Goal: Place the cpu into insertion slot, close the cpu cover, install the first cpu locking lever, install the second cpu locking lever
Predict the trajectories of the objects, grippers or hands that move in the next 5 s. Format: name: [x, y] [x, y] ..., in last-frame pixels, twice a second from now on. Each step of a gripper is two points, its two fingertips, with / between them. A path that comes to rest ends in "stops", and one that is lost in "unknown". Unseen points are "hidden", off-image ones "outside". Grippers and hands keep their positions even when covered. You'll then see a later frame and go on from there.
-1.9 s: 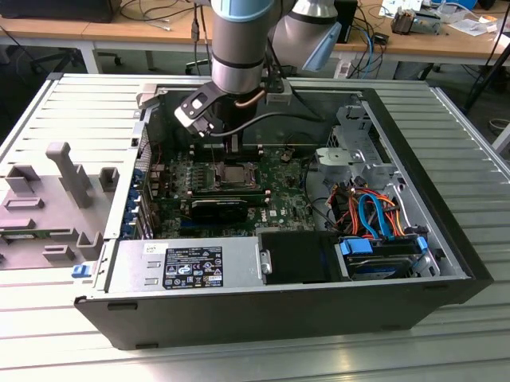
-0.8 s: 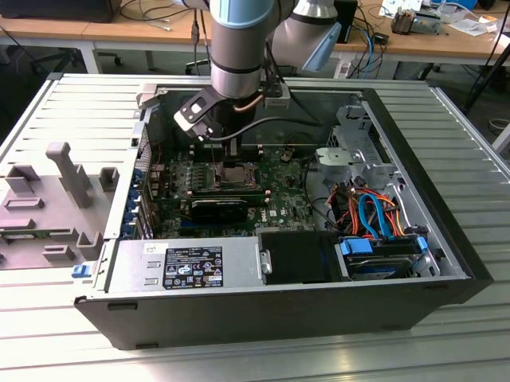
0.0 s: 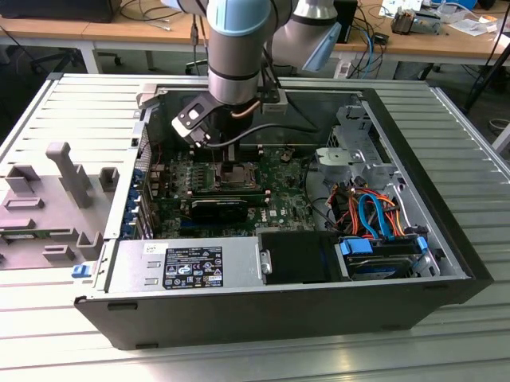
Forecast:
gripper: [227, 171]/[227, 171] [227, 173]/[227, 173] [227, 174]/[227, 174] [227, 174]/[227, 174] [227, 172]/[227, 172] [232, 172]/[232, 171] [233, 167]/[233, 167] [233, 163]/[233, 162] stops

